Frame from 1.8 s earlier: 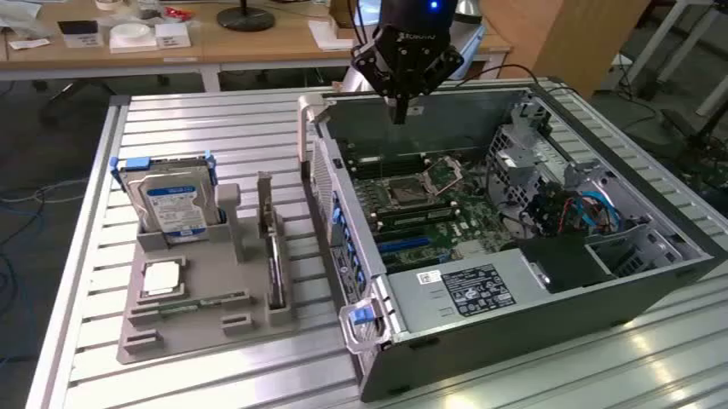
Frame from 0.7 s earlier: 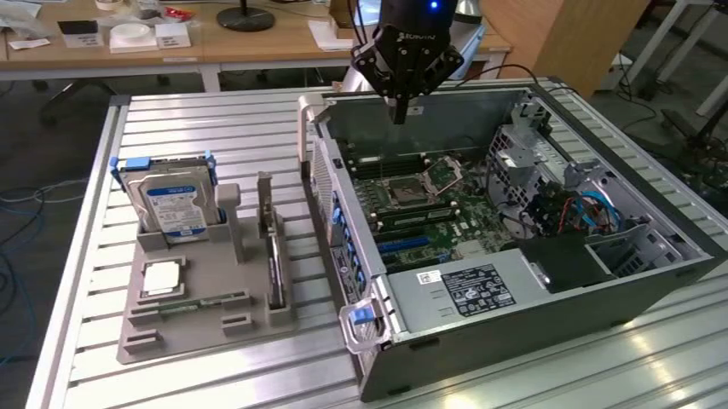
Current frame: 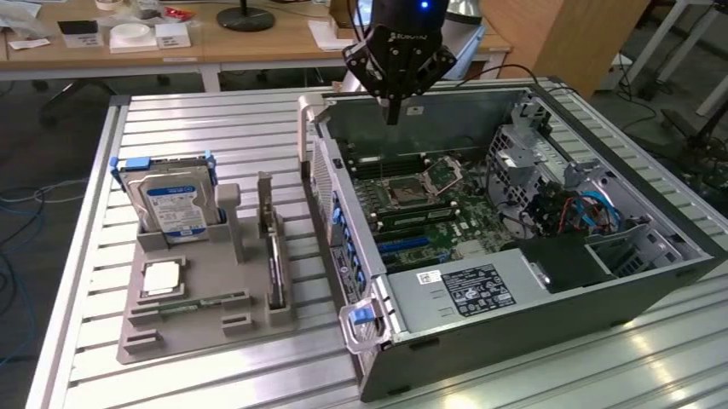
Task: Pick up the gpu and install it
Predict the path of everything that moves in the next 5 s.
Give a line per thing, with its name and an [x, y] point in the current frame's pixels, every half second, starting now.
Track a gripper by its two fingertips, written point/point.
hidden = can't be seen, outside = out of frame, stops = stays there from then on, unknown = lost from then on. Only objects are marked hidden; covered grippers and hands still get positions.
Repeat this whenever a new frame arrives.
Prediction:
gripper: [389, 124]/[395, 125] [380, 125]/[385, 126] [370, 126]/[375, 126] [357, 127]/[363, 127] [344, 127]/[350, 127] [331, 128]/[336, 128] [317, 129]/[323, 129] [302, 130]/[309, 130] [289, 131]/[295, 131] [278, 132]/[284, 132] [268, 132]/[275, 132]

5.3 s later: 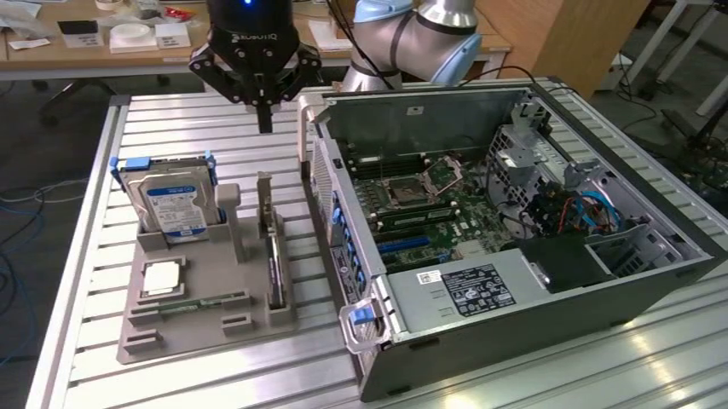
gripper: [263, 133]/[270, 133] [260, 135]/[267, 135] [258, 139]/[265, 139] [257, 147]/[264, 147] [257, 155]/[264, 155] [256, 162]/[263, 162] [256, 168]/[263, 168] stops

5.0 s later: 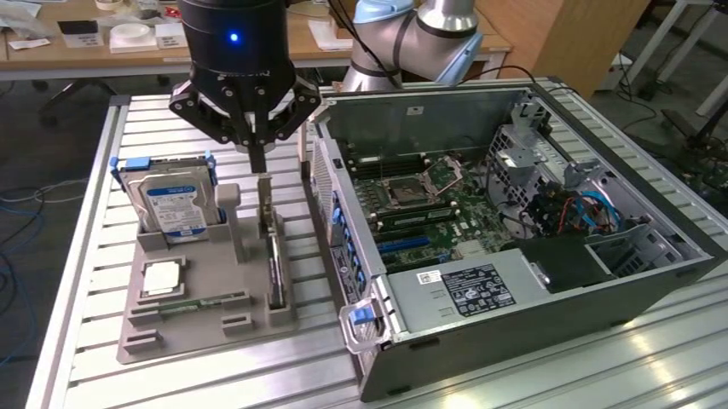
gripper: [255, 173]/[263, 173] [255, 173]/[263, 173] [253, 173]/[265, 172] [248, 173]/[269, 172] [243, 173]/[274, 171] [239, 174]/[279, 171] [239, 177]/[280, 173] [240, 181]/[280, 178] [240, 185]/[280, 182] [241, 190]/[280, 186] [241, 196]/[281, 193]

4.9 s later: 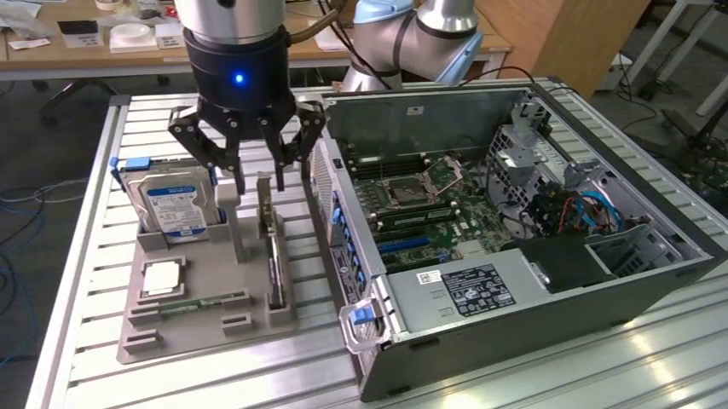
gripper: [241, 194]/[281, 191] [243, 204]/[282, 201] [244, 214]/[283, 210] [245, 220]/[284, 217] [246, 225]/[284, 221] [247, 227]/[284, 224] [248, 231]/[285, 227] [248, 234]/[286, 230] [248, 235]/[286, 231] [249, 238]/[286, 234] [250, 242]/[286, 237]

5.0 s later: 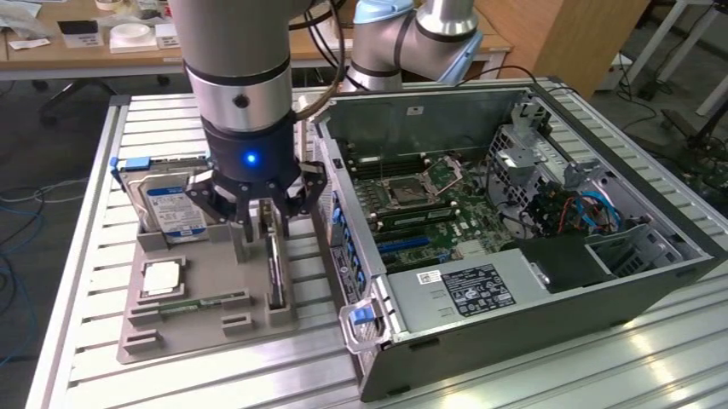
gripper: [250, 242]/[286, 237] [250, 244]/[286, 239] [250, 245]/[286, 241] [250, 247]/[287, 243] [251, 250]/[287, 246] [251, 252]/[287, 247] [251, 252]/[287, 248] [252, 255]/[287, 251] [253, 258]/[287, 254] stops

